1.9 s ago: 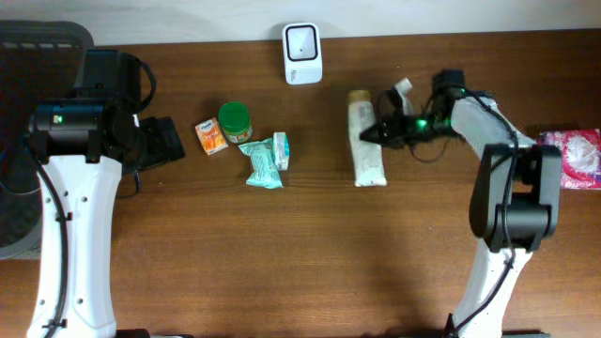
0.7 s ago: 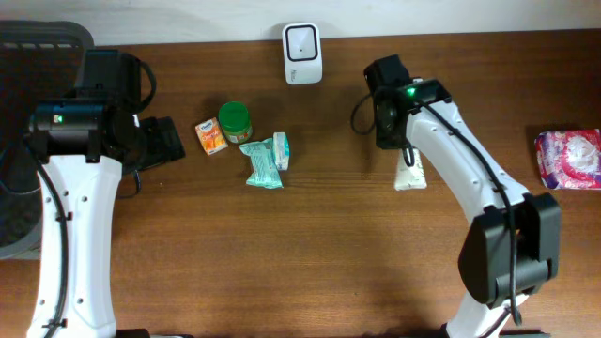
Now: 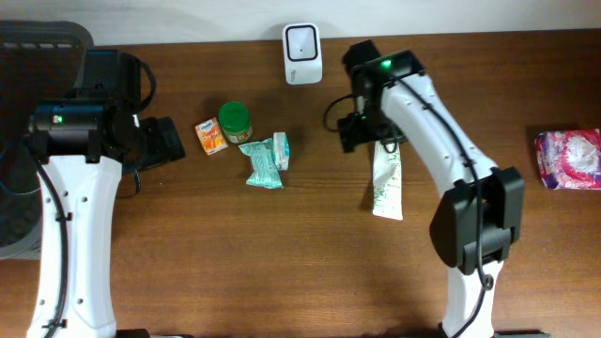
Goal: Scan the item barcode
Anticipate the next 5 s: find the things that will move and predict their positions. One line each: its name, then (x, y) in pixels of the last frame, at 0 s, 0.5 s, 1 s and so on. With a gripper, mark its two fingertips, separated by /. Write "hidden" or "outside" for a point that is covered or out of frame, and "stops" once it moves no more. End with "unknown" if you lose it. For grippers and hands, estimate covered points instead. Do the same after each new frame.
white tube with gold cap: (387, 172) (373, 173) (353, 154) (311, 54) (289, 62) (393, 53) (462, 80) (514, 120) (546, 144) stops
small teal tissue pack: (281, 151) (281, 151) (281, 151) (281, 151) (281, 151) (281, 151) (281, 151) (281, 151) (281, 151) (281, 151) (317, 156)
robot's right gripper: (355, 150)/(399, 141) (363, 168)/(385, 168) (349, 176)/(377, 175) (325, 32)/(326, 32) (299, 54)/(299, 54) (342, 30)/(342, 30) (533, 137)/(534, 138) (496, 124)/(497, 125) (459, 117)/(476, 126) (263, 139)/(289, 133) (330, 161)/(344, 161)

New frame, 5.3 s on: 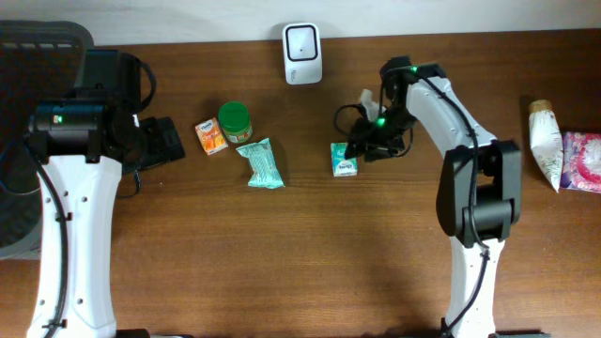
small teal tissue pack: (344, 160) (334, 130) (324, 92) (325, 88) (333, 92) hidden (510, 122) (514, 130) stops
mint green wipes pouch: (262, 164) (262, 164) (262, 164) (262, 164) (262, 164) (262, 164) (262, 164) (262, 164) (273, 167) (299, 174) (326, 181)
robot's right gripper: (348, 158)/(364, 160) (327, 141)/(327, 141) (331, 83)/(331, 83) (322, 87)/(322, 87) (323, 42)/(323, 42) (341, 44)/(342, 44) (505, 128)/(547, 140) (289, 146)/(320, 137) (243, 170)/(265, 157) (325, 180)/(325, 180) (387, 144)/(407, 149)

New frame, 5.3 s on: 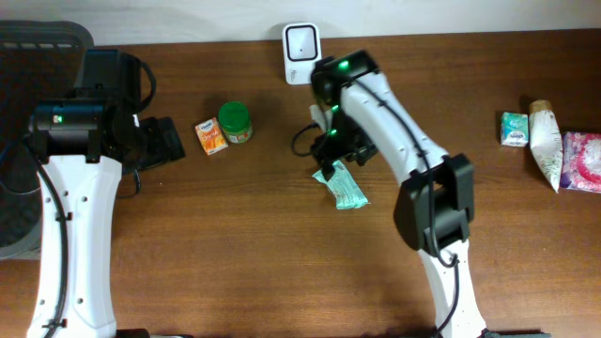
mint green wipes pouch: (342, 185) (340, 180) (368, 176) (376, 174) (370, 171) (364, 171) (360, 172) (355, 173) (364, 168) (366, 166) (385, 166)
robot's right gripper: (329, 179)/(358, 166) (328, 196)/(347, 182) (360, 174)/(361, 174) (375, 150)/(399, 147) (382, 177)/(390, 174) (324, 182)/(327, 183) (359, 158)/(386, 162) (342, 176)/(353, 178) (357, 162)/(374, 159) (354, 168)/(371, 171) (396, 166)/(397, 166)

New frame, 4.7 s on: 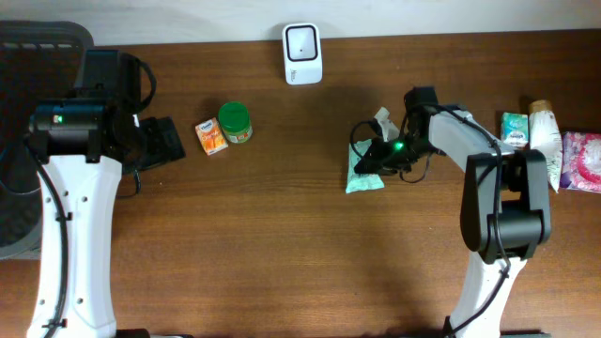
mint green wipes pouch: (363, 167) (379, 169) (365, 168) (355, 150) (347, 149) (342, 163) (337, 177) (342, 169) (352, 153) (360, 139) hidden
robot's right gripper: (359, 171)/(359, 171) (394, 176)/(402, 174) (376, 151)/(418, 152) (372, 187)/(373, 188) (312, 131)/(312, 131) (355, 156)/(391, 160) (351, 175)/(374, 200) (346, 182)/(346, 183) (345, 109)/(345, 109) (398, 156)/(398, 156) (389, 189)/(410, 186)

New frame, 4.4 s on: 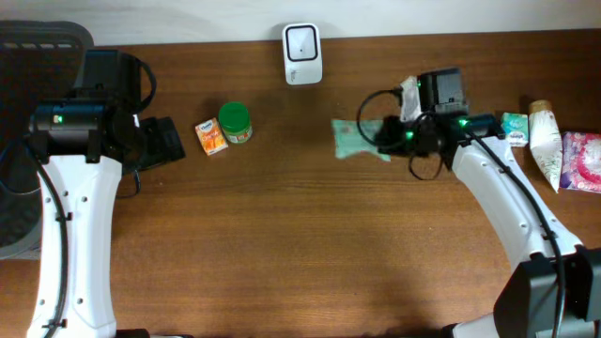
mint green wipes pouch: (360, 139) hidden hidden (342, 169) (337, 182) (334, 179) (323, 155) (319, 145) (306, 110) (347, 101) (429, 126)
robot's right gripper: (377, 139)/(377, 139) (414, 194)/(426, 193) (357, 198)/(384, 191) (331, 164)/(331, 164) (355, 164)/(367, 177) (330, 186)/(349, 194) (331, 169)/(337, 172) (328, 95)/(340, 98) (315, 150)/(322, 150) (296, 40)/(296, 40) (298, 49)/(298, 49)

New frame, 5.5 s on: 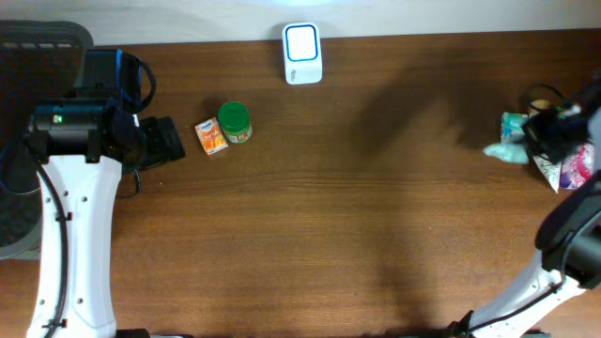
mint green wipes pouch: (512, 150) hidden (514, 173) stops
green-lidded jar: (236, 123) (236, 123) (236, 123) (236, 123) (238, 124) (300, 154) (331, 163) (331, 163) (331, 163) (331, 127) (343, 100)
robot's left gripper: (110, 169)/(167, 150) (110, 169)/(167, 150) (124, 165)/(179, 144) (197, 99)/(242, 103) (221, 117)/(253, 124) (303, 154)/(334, 157) (225, 119)/(271, 116) (180, 125)/(227, 119) stops
robot's right gripper: (514, 143)/(514, 143) (450, 122)/(476, 143) (401, 120)/(444, 123) (402, 120)/(445, 123) (402, 120)/(445, 123) (402, 120)/(446, 123) (402, 120)/(446, 123) (309, 147)/(350, 136) (309, 166)/(349, 157) (319, 158)/(342, 152) (316, 115)/(336, 122)

